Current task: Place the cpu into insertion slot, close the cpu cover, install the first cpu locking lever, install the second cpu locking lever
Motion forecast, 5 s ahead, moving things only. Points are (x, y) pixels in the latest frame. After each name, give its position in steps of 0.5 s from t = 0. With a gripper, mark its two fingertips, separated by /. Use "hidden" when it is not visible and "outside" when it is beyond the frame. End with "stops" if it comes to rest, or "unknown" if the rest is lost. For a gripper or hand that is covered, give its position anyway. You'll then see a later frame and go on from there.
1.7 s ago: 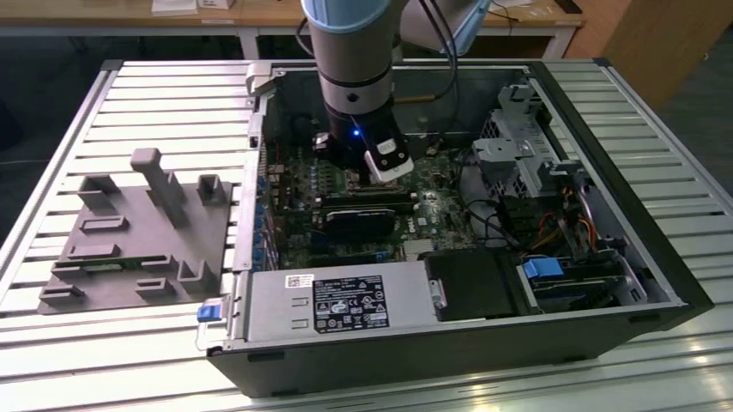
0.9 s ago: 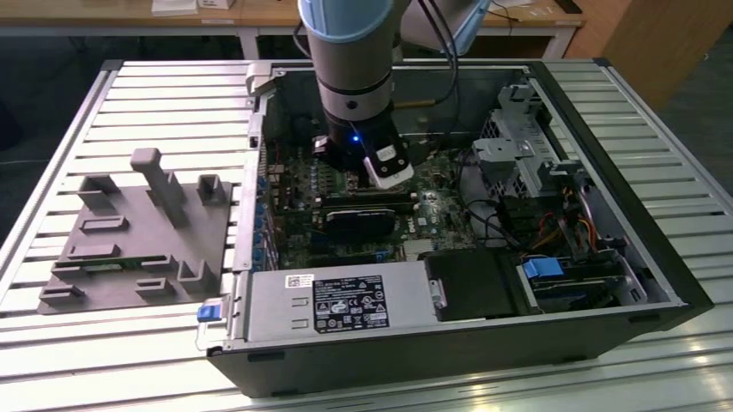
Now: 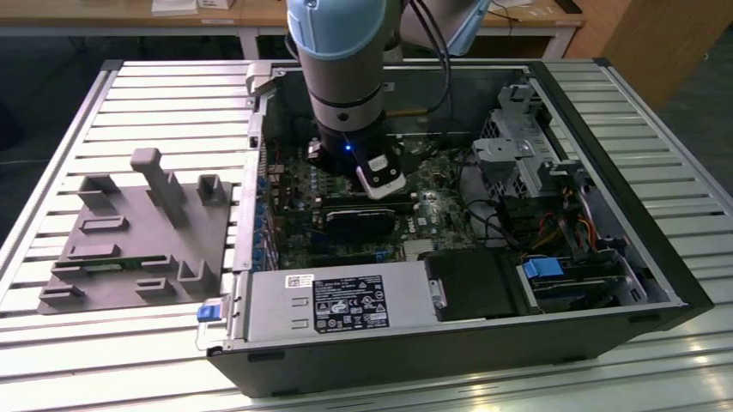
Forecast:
gripper: (359, 191)/(359, 191) (359, 194)/(358, 194) (355, 193)/(354, 193) (352, 194)/(351, 194) (349, 195)/(349, 195) stops

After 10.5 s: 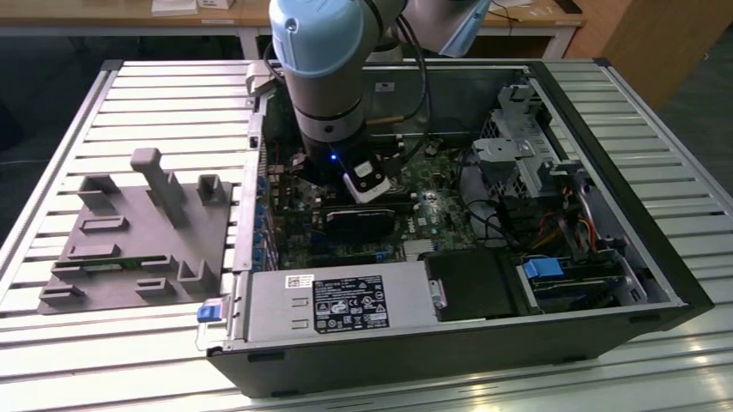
gripper: (344, 196)/(344, 196) (344, 197)/(344, 197) (344, 198)/(344, 198) (344, 196)/(344, 196) (344, 193)/(344, 193) (347, 192)/(347, 192) (356, 191)/(356, 191) (364, 191)/(364, 191) (370, 189)/(370, 189) (370, 182)/(369, 182) (369, 177)/(369, 177)

